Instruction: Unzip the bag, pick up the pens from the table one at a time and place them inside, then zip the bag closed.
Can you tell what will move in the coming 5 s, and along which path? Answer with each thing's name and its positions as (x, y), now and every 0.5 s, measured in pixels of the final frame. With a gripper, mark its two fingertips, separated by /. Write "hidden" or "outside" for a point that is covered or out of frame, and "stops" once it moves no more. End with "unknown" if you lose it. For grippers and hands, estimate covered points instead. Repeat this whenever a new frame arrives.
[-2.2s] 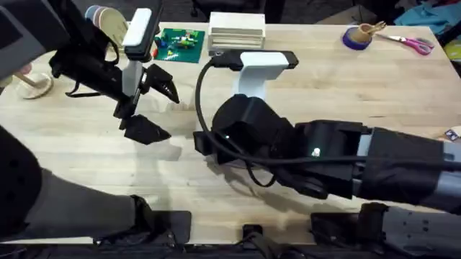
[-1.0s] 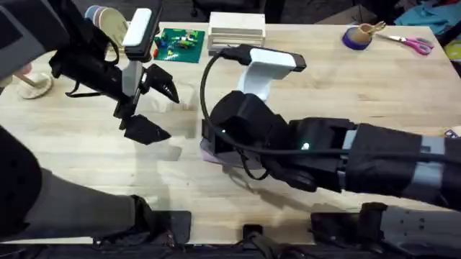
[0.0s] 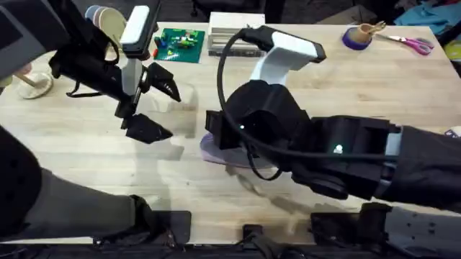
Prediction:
robot's left gripper: (181, 100)/(176, 132) (189, 106)/(184, 137) (213, 124)/(204, 156) (213, 140)/(213, 140) (213, 140)/(213, 140) (213, 140)/(213, 140) (213, 140)/(213, 140) (213, 140)/(213, 141) (217, 126)/(206, 158) (195, 108)/(188, 139) (186, 105)/(178, 138)
robot's right gripper: (216, 114)/(216, 114) (216, 114)/(216, 114) (216, 114)/(216, 114) (231, 112)/(231, 112) (276, 98)/(278, 98) (243, 121)/(277, 114) (239, 124)/(272, 120) (225, 140)/(258, 138) (221, 139)/(254, 139) stops

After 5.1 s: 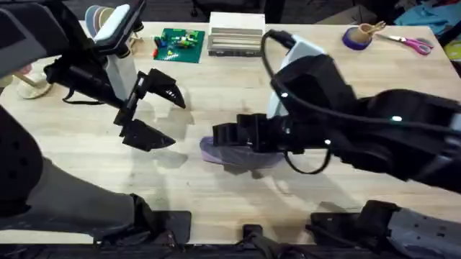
robot's right gripper: (220, 137)/(253, 138) (202, 134)/(233, 135) (208, 136)/(226, 136) (213, 136)/(221, 136) (216, 127)/(216, 127) (218, 122)/(218, 122) (199, 129)/(231, 118) (197, 130)/(234, 116) (199, 121)/(240, 114) (197, 121)/(241, 112) (193, 126)/(236, 117)

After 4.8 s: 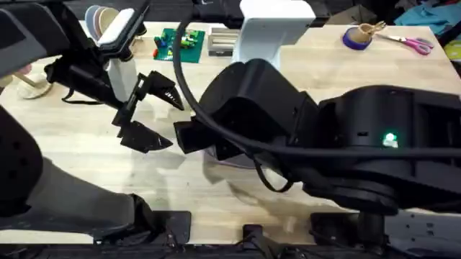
robot's left gripper: (184, 108)/(175, 141) (184, 108)/(175, 141) (184, 108)/(175, 141) (184, 108)/(175, 141) (184, 108)/(175, 141) (184, 108)/(175, 141) (184, 108)/(176, 140) (189, 109)/(183, 141) (210, 117)/(202, 149) (218, 124)/(214, 142) (216, 133)/(216, 133)
robot's right gripper: (195, 122)/(238, 114) (191, 133)/(232, 124) (188, 135)/(224, 127) (197, 134)/(216, 130) (205, 130)/(211, 129) (209, 128)/(209, 128) (209, 123)/(209, 123) (211, 121)/(211, 121) (211, 121)/(211, 121) (211, 121)/(211, 121) (223, 119)/(223, 119)

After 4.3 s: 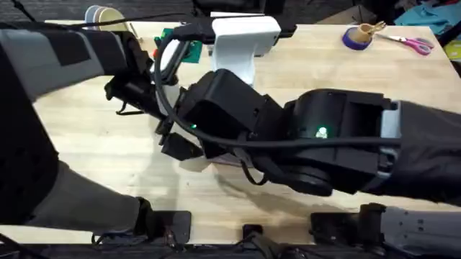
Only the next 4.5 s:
robot's left gripper: (219, 118)/(209, 150) (216, 133)/(216, 134) (217, 133)/(217, 133) (218, 132)/(218, 132) (219, 132)/(219, 132) (219, 133)/(219, 133) (219, 133)/(219, 133) (219, 132)/(219, 132) (222, 116)/(215, 147) (221, 98)/(214, 131)
robot's right gripper: (211, 121)/(211, 121) (212, 120)/(212, 120) (246, 116)/(246, 116) (296, 109)/(296, 109) (304, 133)/(304, 133) (298, 121)/(310, 124) (294, 102)/(329, 110) (294, 108)/(332, 106) (299, 116)/(338, 112) (301, 121)/(339, 116)

